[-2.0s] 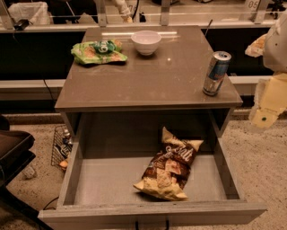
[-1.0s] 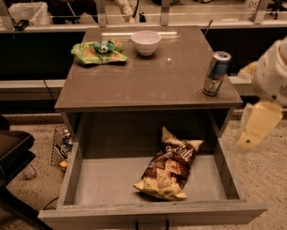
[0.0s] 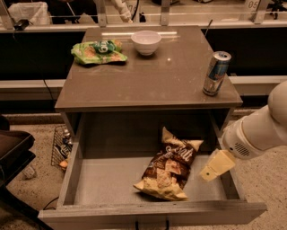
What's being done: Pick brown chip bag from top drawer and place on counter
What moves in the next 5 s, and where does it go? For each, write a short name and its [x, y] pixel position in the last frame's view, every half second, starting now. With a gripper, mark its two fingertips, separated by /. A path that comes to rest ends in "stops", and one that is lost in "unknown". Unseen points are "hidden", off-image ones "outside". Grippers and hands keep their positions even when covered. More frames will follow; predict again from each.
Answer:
brown chip bag: [169, 167] [169, 167] [169, 167] [169, 167] [168, 167] [166, 167] [164, 168] [163, 168] [163, 168] [168, 164] [178, 154]
robot gripper: [202, 179]/[219, 133] [198, 179]/[217, 135] [187, 180]/[207, 140] [173, 179]/[192, 144] [165, 180]/[183, 147] [157, 184]/[175, 152] [148, 190]/[168, 158] [149, 187]/[162, 166] [150, 185]/[161, 168] [155, 178]/[165, 163] [167, 162]/[176, 148]

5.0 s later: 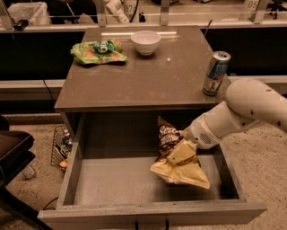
brown chip bag: [178, 154] [196, 144] [213, 134] [215, 112] [207, 93] [183, 71] [159, 49] [149, 39] [139, 29] [137, 29] [135, 33]
robot gripper: [167, 162]/[176, 148] [184, 151]/[192, 135] [201, 140]/[208, 122] [202, 118]/[209, 100] [194, 99]/[201, 82] [170, 73]/[176, 58] [146, 48]/[152, 34] [137, 37]/[143, 25] [128, 26]/[135, 15] [126, 26]/[133, 15] [124, 27]/[133, 13]

